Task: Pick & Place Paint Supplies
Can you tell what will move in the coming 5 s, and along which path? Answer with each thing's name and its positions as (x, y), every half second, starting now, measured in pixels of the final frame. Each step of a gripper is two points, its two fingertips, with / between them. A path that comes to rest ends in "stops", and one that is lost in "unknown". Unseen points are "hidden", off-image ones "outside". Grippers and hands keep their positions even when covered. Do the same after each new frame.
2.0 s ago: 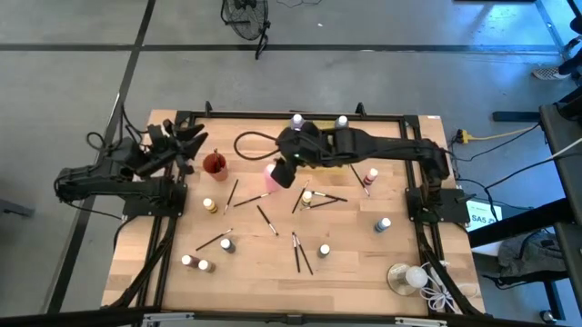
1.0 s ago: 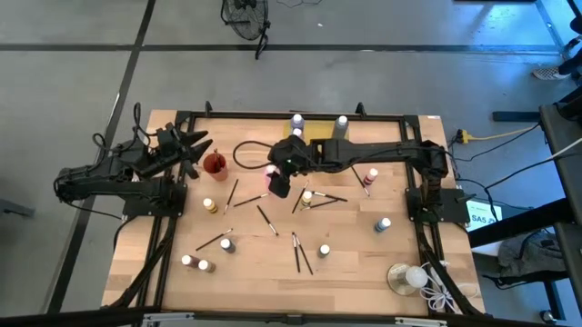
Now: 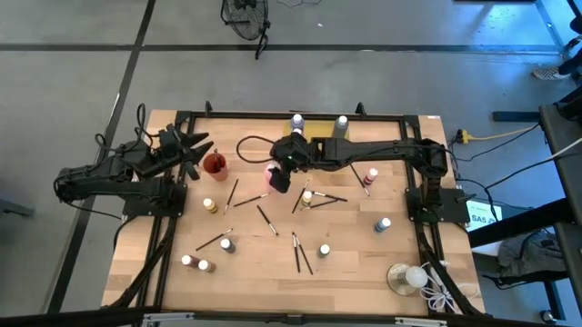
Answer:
large pink paint bottle: (272, 179) (272, 179) (272, 179) (272, 178) (273, 176) (275, 171) (276, 165) (307, 150) hidden hidden hidden
robot's right gripper: (269, 171)/(276, 158) (268, 176)/(274, 163) (269, 174)/(274, 163) (270, 172)/(273, 166) (270, 171)/(273, 166) (262, 166)/(265, 160) (276, 155)/(280, 150) (304, 140)/(310, 136) (318, 119)/(325, 115) (311, 119)/(317, 115) (315, 109)/(321, 106)

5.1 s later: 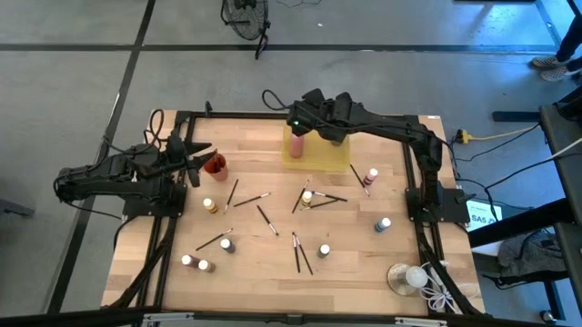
large pink paint bottle: hidden hidden hidden hidden hidden (367, 123) (347, 140) (343, 142) (340, 144) stops
robot's left gripper: (213, 145)/(216, 152) (212, 143)/(216, 151) (210, 140)/(214, 147) (209, 140)/(214, 146) (209, 140)/(214, 146) (209, 141)/(214, 148) (209, 141)/(213, 148) (204, 135)/(210, 142) stops
robot's right gripper: (315, 108)/(322, 105) (312, 107)/(319, 104) (309, 103)/(316, 100) (312, 104)/(319, 100) (355, 109)/(362, 104) (377, 117)/(382, 111) (340, 140)/(342, 134) (341, 133)/(345, 129) stops

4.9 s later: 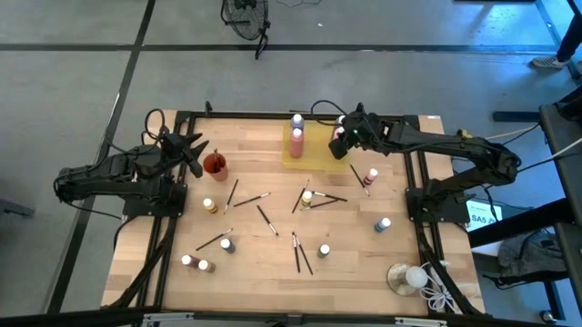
robot's right gripper: (339, 134)/(344, 130) (338, 137)/(344, 134) (337, 138)/(345, 134) (334, 140)/(344, 133) (336, 137)/(345, 129) (329, 167)/(333, 156) (326, 192)/(329, 180) (324, 202)/(326, 190) (319, 196)/(320, 183) (318, 196)/(318, 184) (317, 199)/(316, 187)

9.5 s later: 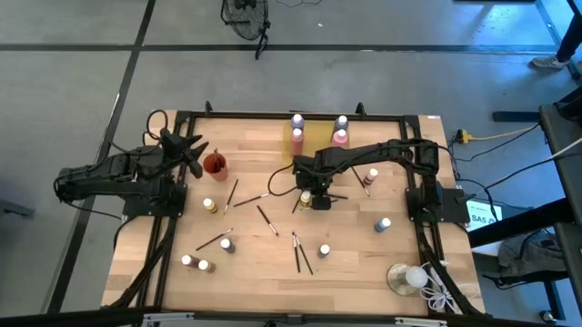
black-handled paintbrush: (329, 195) (329, 196) (329, 196) (328, 198) (330, 194) (332, 191) (334, 189) (336, 186) (337, 178) (338, 170) (307, 162)
robot's right gripper: (315, 194)/(315, 194) (315, 195)/(315, 195) (315, 197)/(315, 193) (317, 198)/(317, 193) (317, 196)/(317, 192) (317, 194)/(317, 194) (319, 191)/(319, 191) (320, 189)/(320, 189) (319, 186)/(319, 186) (319, 173)/(319, 173) (288, 158)/(288, 158)

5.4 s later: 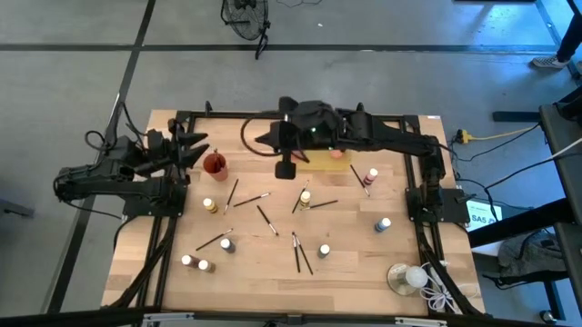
black-handled paintbrush: (276, 148) (258, 142) (240, 144) (238, 140) (240, 144) (242, 143) (241, 140) (240, 138) (236, 135) (228, 138) (219, 143)
robot's left gripper: (209, 136)/(210, 145) (220, 134)/(222, 145) (232, 135)/(233, 145) (239, 138)/(239, 149) (247, 135)/(248, 145) (249, 135)/(250, 142) (251, 136)/(251, 137) (250, 136)/(250, 137) (246, 136)/(246, 137) (228, 132)/(228, 133) (216, 139)/(217, 140)
robot's right gripper: (257, 139)/(257, 139) (240, 132)/(240, 132) (228, 137)/(228, 136) (227, 134)/(227, 134) (228, 138)/(228, 138) (228, 139)/(228, 139) (230, 135)/(230, 135) (234, 132)/(234, 132) (238, 135)/(240, 122) (254, 136)/(255, 118) (255, 157)/(253, 138)

